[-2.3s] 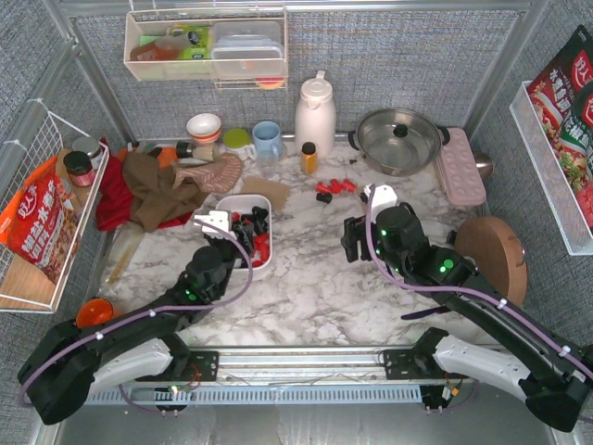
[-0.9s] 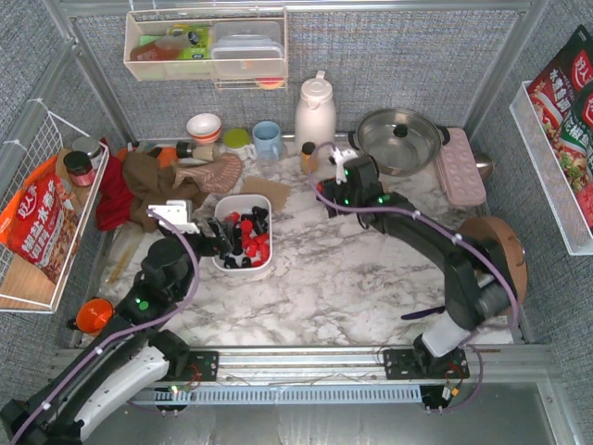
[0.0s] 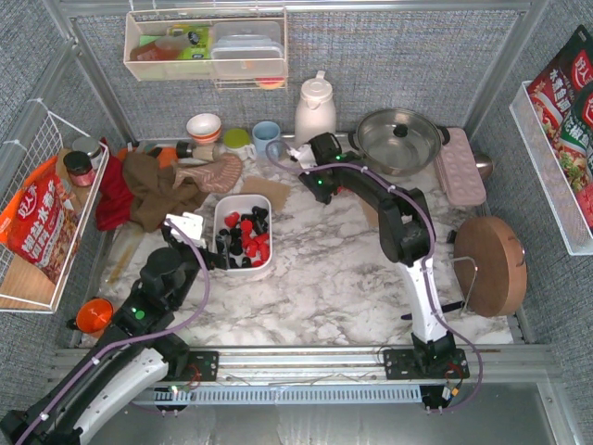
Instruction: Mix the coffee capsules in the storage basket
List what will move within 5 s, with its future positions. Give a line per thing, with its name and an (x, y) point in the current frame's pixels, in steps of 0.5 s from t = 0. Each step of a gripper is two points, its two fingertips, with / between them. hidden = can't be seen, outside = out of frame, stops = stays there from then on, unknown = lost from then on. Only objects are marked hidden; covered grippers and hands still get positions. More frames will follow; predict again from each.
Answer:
black coffee capsule: hidden hidden hidden hidden (319, 237) (317, 241) (313, 244) (302, 242) (261, 215) hidden hidden
robot's left gripper: (196, 228)/(231, 236) (197, 228)/(231, 236) (203, 227)/(236, 236) (244, 224)/(272, 241) (297, 231)/(315, 262) (315, 231)/(330, 265) (319, 235)/(328, 256) (305, 236)/(315, 252) (248, 213)/(264, 216) (230, 224)/(256, 223) (220, 214)/(250, 213)
robot's right gripper: (317, 197)/(324, 190) (316, 206)/(322, 197) (315, 198)/(320, 192) (315, 214)/(322, 212) (316, 228)/(322, 226) (311, 242)/(316, 239) (311, 245)/(315, 241) (317, 237)/(328, 232) (338, 202)/(356, 198) (335, 183)/(352, 179) (348, 192)/(359, 182)

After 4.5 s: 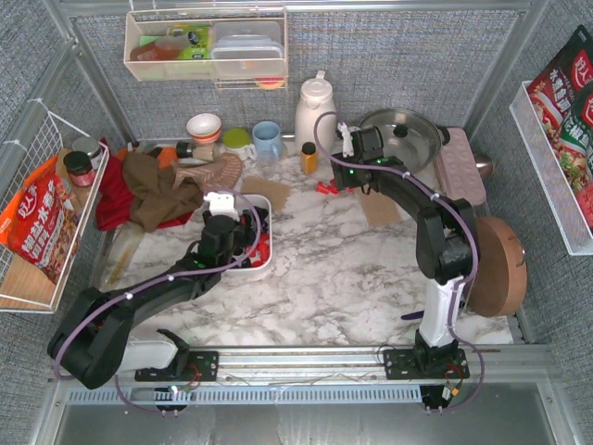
red coffee capsule: (348, 185) (348, 185) (348, 185) hidden hidden hidden (328, 237) (322, 243) (319, 245) hidden hidden
robot's left gripper: (230, 224)/(256, 222) (220, 214)/(249, 212) (218, 217)/(248, 215) (220, 218)/(250, 217) (228, 216)/(258, 218) (276, 223)/(299, 248) (309, 232)/(324, 266) (322, 234)/(335, 265) (324, 239)/(332, 256) (302, 240)/(313, 256) (242, 223)/(259, 228)
robot's right gripper: (336, 183)/(352, 178) (348, 193)/(360, 182) (347, 191)/(356, 180) (345, 189)/(348, 184) (347, 191)/(352, 186) (336, 207)/(342, 205) (323, 245)/(328, 242) (318, 250)/(323, 247) (317, 251)/(322, 248) (322, 241)/(335, 233) (334, 204)/(351, 200)

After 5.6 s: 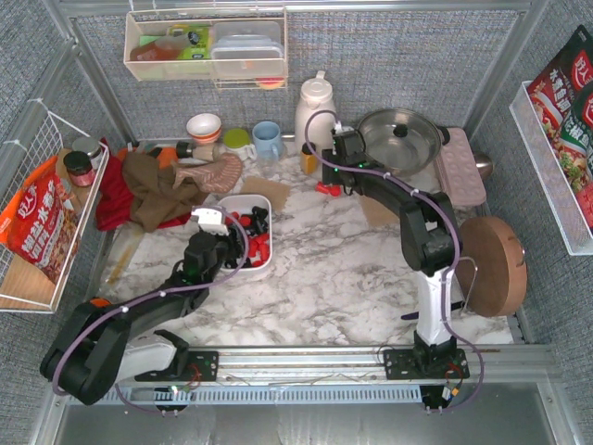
red coffee capsule: (335, 189) (340, 191) (344, 192) (337, 202) (322, 222) (316, 239) (309, 253) stops
robot's left gripper: (230, 231)/(247, 232) (226, 229)/(250, 229) (220, 225)/(245, 227) (227, 227)/(254, 234) (265, 228)/(288, 248) (292, 221)/(314, 247) (311, 227)/(329, 257) (291, 225)/(317, 244) (250, 239)/(279, 246) (229, 245)/(258, 248) (229, 248)/(258, 252)
robot's right gripper: (324, 177)/(338, 176) (335, 183)/(348, 183) (334, 185)/(345, 185) (340, 187)/(348, 187) (316, 213)/(324, 211) (304, 236)/(311, 232) (307, 232)/(312, 229) (329, 228)/(341, 223) (294, 248)/(304, 236) (292, 264)/(300, 251) (299, 261)/(302, 255)

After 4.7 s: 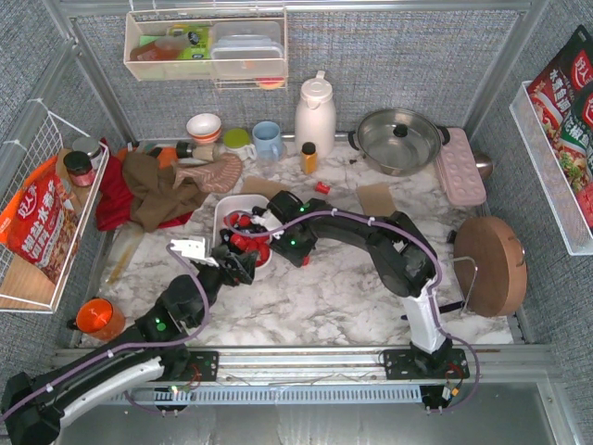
red coffee capsule: (304, 260) (307, 254) hidden (312, 238) (310, 242) (308, 243) (294, 238) (254, 218) (249, 220) hidden (258, 241)
robot's left gripper: (228, 246)/(257, 250) (235, 247)/(264, 255) (265, 239)/(291, 260) (300, 231)/(319, 264) (306, 227)/(325, 258) (310, 234)/(321, 251) (295, 229)/(308, 244) (243, 215)/(260, 219) (243, 230)/(258, 231) (233, 235)/(262, 237) (220, 227)/(251, 229)
robot's right gripper: (296, 265)/(303, 253) (298, 257)/(303, 250) (304, 241)/(311, 235) (305, 237)/(312, 233) (303, 243)/(310, 239) (301, 245)/(308, 241) (308, 236)/(322, 228) (314, 212)/(326, 201) (319, 193)/(328, 181) (322, 197)/(328, 184) (318, 192)/(323, 180)

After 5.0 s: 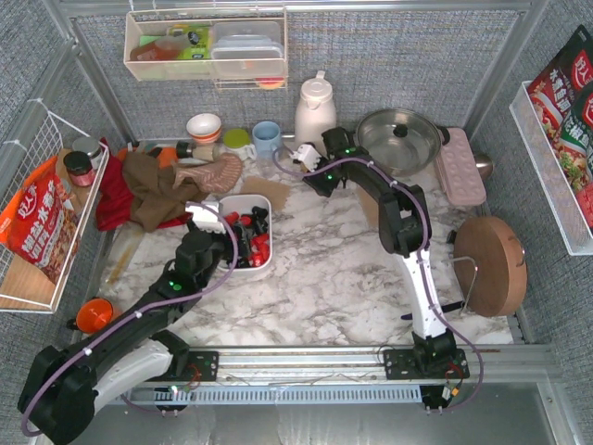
red coffee capsule: hidden hidden hidden (320, 196) (321, 232) (323, 236) (319, 238) (299, 236) (256, 218) (252, 242) (254, 248)
robot's left gripper: (221, 228)/(251, 229) (220, 226)/(251, 228) (237, 221)/(265, 232) (282, 219)/(303, 248) (311, 223)/(329, 256) (321, 224)/(337, 255) (327, 233)/(336, 251) (314, 237)/(324, 254) (250, 206)/(268, 212) (232, 209)/(251, 208) (220, 205)/(250, 204)
robot's right gripper: (318, 192)/(324, 180) (321, 192)/(324, 185) (324, 182)/(329, 175) (316, 203)/(322, 199) (315, 239)/(321, 234) (319, 244)/(325, 239) (320, 245)/(326, 240) (324, 246)/(337, 235) (345, 243)/(362, 230) (348, 247)/(366, 234) (358, 248)/(386, 234)

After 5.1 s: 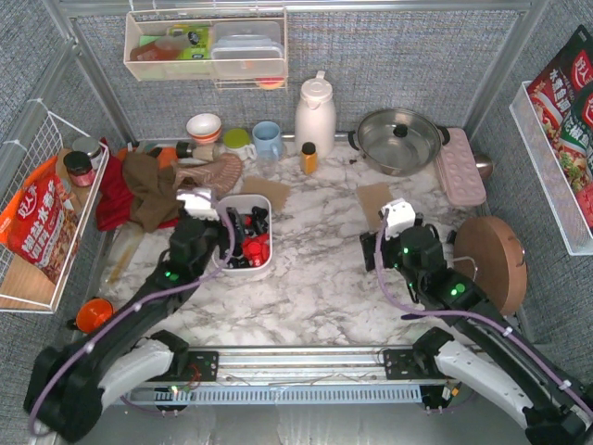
robot's left gripper: (213, 213)/(244, 213) (192, 224)/(225, 227) (200, 223)/(232, 228) (210, 227)/(241, 232) (210, 231)/(240, 235) (172, 234)/(206, 228) (165, 234)/(197, 231) (138, 225)/(167, 213) (142, 228)/(172, 216) stops
robot's right gripper: (364, 243)/(397, 230) (383, 243)/(416, 239) (413, 236)/(442, 248) (412, 231)/(441, 242) (388, 222)/(417, 223) stops

